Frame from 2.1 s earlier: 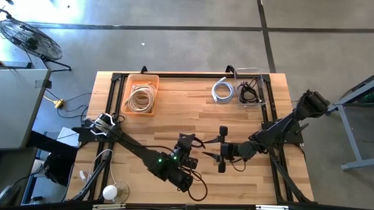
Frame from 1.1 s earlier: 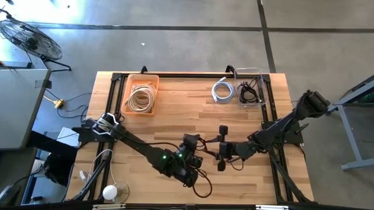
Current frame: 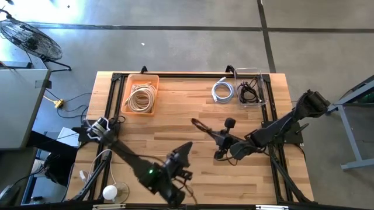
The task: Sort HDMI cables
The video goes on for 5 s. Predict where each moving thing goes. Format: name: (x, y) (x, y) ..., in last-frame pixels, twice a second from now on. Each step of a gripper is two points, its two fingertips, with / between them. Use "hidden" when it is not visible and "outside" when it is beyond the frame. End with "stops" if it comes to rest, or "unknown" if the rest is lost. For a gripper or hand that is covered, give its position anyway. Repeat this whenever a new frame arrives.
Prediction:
coiled black cable: (202, 126) (217, 114) (232, 101) (244, 91) stops
robot's left gripper: (192, 141)/(190, 141) (177, 144)/(176, 146) (173, 137)/(172, 140) (173, 136)/(172, 139) (172, 137)/(172, 140) (171, 136)/(171, 139) (171, 136)/(171, 139) (169, 138)/(168, 141) stops
robot's right gripper: (208, 133)/(208, 133) (233, 107)/(233, 107) (250, 91)/(250, 91) (255, 90)/(255, 90) (248, 92)/(253, 89) (222, 101)/(225, 94) (213, 89)/(217, 83) (213, 91)/(217, 87) (212, 92)/(216, 88) (213, 95)/(217, 91) (214, 97)/(218, 93)

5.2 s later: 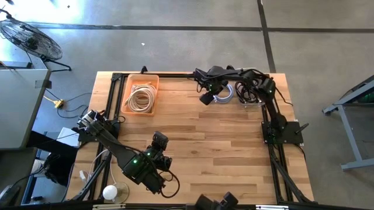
coiled light blue cable: (222, 92) (217, 90) (212, 89) (206, 88) (208, 111) (211, 126) (213, 137) (214, 141) (218, 150) (221, 158) (221, 159)
robot's left gripper: (168, 140)/(167, 143) (168, 140)/(166, 144) (168, 140)/(167, 143) (167, 140)/(166, 143) (165, 136)/(163, 138) (172, 137)/(170, 139) (179, 132)/(178, 134) (189, 132)/(188, 135) (200, 136)/(198, 141) (207, 133)/(206, 138) (209, 138)/(206, 143)
robot's right gripper: (213, 99)/(217, 95) (214, 101)/(215, 100) (213, 100)/(214, 99) (209, 105)/(209, 103) (207, 128)/(207, 126) (213, 140)/(212, 138) (216, 153)/(216, 150) (218, 156)/(217, 154) (225, 168)/(224, 166) (229, 173)/(227, 171) (229, 173)/(227, 171)

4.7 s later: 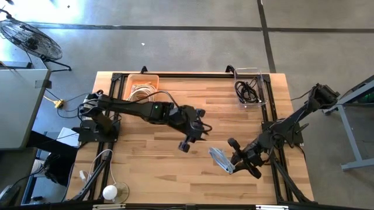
coiled light blue cable: (221, 160) (221, 159) (221, 159) (221, 155) (220, 152) (217, 146) (203, 132) (174, 107) (157, 91) (150, 85) (146, 85)
robot's left gripper: (208, 135)/(206, 139) (209, 139)/(207, 144) (214, 147)/(212, 151) (218, 146)/(215, 150) (217, 142)/(217, 142) (214, 136)/(214, 137) (196, 123)/(196, 124) (162, 102)/(162, 102) (150, 85)/(150, 86) (136, 71)/(136, 71) (139, 71)/(139, 72)
robot's right gripper: (229, 173)/(228, 172) (229, 173)/(227, 171) (228, 172)/(227, 171) (227, 171)/(226, 170) (226, 169)/(223, 165) (220, 159)/(217, 147) (217, 147)/(218, 134) stops

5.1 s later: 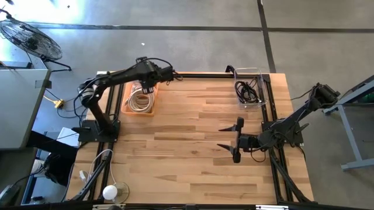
robot's left gripper: (141, 72)/(141, 73) (142, 77)/(142, 78) (140, 78)/(140, 79) (140, 81)/(140, 82) (142, 81)/(142, 82) (143, 76)/(142, 83) (145, 86)/(143, 95) (145, 100)/(145, 110) (138, 115)/(136, 128) (125, 111)/(124, 123) (125, 103)/(126, 114)
robot's right gripper: (217, 144)/(218, 131) (217, 145)/(218, 132) (217, 145)/(218, 132) (217, 145)/(218, 132) (217, 145)/(218, 132) (217, 145)/(218, 132) (217, 145)/(218, 132) (217, 145)/(218, 132) (225, 136)/(226, 125) (246, 111)/(246, 110) (250, 119)/(250, 119)

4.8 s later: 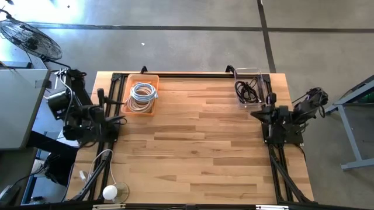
robot's left gripper: (125, 105)/(126, 117) (125, 100)/(126, 112) (131, 118)/(130, 129) (133, 142)/(129, 152) (133, 140)/(130, 150) (139, 137)/(137, 147) (145, 134)/(142, 144) (147, 130)/(144, 140) stops
robot's right gripper: (250, 114)/(250, 114) (245, 125)/(245, 125) (240, 130)/(240, 130) (241, 129)/(241, 129) (241, 130)/(241, 130) (241, 131)/(241, 131) (237, 128)/(237, 128) (235, 123)/(235, 123) (235, 120)/(235, 120) (236, 119)/(236, 119) (237, 118)/(237, 118)

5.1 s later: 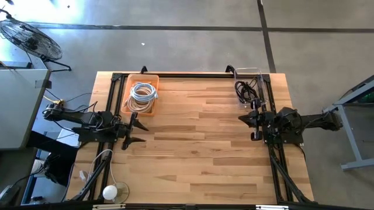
robot's left gripper: (148, 132)/(145, 141) (147, 133)/(144, 142) (144, 131)/(140, 141) (141, 130)/(138, 141) (146, 127)/(144, 138) (147, 115)/(147, 126) (147, 114)/(148, 124) (147, 114)/(148, 124) (147, 116)/(148, 126) (148, 121)/(148, 121) (147, 126)/(147, 126)

